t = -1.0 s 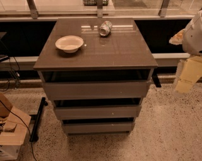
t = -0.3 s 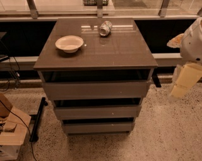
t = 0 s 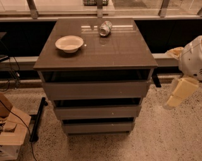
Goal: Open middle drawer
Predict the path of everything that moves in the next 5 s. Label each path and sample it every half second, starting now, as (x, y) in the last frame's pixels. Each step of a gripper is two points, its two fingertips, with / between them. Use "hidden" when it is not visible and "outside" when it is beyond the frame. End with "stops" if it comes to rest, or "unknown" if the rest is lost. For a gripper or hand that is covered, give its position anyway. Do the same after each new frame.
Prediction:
robot gripper: (165, 107)/(166, 53) (154, 114)/(156, 67) (150, 116)/(153, 72) (146, 120)/(149, 78) (142, 127)/(146, 89) (138, 129)/(141, 96) (132, 130)/(137, 99) (126, 130)/(133, 101) (119, 130)/(129, 103) (115, 125)/(126, 102) (111, 119)/(122, 100)

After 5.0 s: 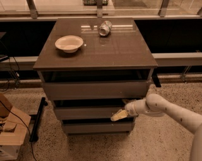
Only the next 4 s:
gray drawer: (97, 112) (97, 112) (97, 114) (97, 115) (97, 115) (97, 115) (97, 116) (97, 119) (97, 124)
robot gripper: (111, 119)/(122, 100) (112, 116)/(120, 103) (113, 115)/(118, 106) (112, 120)/(119, 106) (111, 120)/(122, 101) (113, 125)/(123, 103) (118, 129)/(128, 106) (121, 129)/(127, 114) (123, 140)/(128, 115)

